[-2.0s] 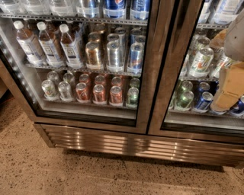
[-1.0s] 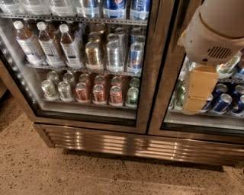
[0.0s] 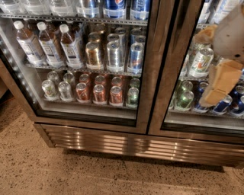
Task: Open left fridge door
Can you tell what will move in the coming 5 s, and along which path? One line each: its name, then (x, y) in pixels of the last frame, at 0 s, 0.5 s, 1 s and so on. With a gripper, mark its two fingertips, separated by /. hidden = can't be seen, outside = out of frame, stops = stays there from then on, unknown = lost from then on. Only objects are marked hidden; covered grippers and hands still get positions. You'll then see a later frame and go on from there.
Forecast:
robot gripper: (195, 38)/(201, 104) (196, 47)/(211, 107) (194, 48)/(213, 107) (196, 39)/(215, 103) (208, 18)/(226, 93) (201, 18)/(217, 87) (183, 17)/(194, 69) (180, 18)/(191, 70) (177, 18)/(188, 72) (180, 21)/(191, 80) (183, 32)/(193, 101)

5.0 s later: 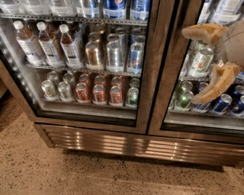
steel-framed glass fridge door: (87, 61) (87, 61) (87, 61) (87, 61) (87, 61) (87, 61) (87, 61) (92, 61) (107, 61) stops
robot gripper: (183, 32)/(193, 101) (181, 31)/(192, 100) (178, 31)/(193, 100) (177, 21)/(192, 87) (176, 15)/(189, 78) (173, 19)/(185, 80) (171, 22)/(180, 81) (173, 23)/(177, 81) (182, 20)/(175, 78) (182, 20)/(173, 73) (181, 20)/(165, 61)

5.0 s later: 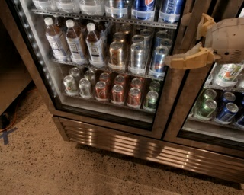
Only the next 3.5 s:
steel-framed glass fridge door: (107, 61) (107, 61) (107, 62) (107, 62) (104, 61) (89, 66) (65, 70) (41, 83)
robot gripper: (181, 20)/(165, 61) (181, 20)/(166, 47) (173, 28)/(166, 43) (164, 37)/(164, 43) (163, 42)/(163, 45) (162, 46)/(162, 50) stops

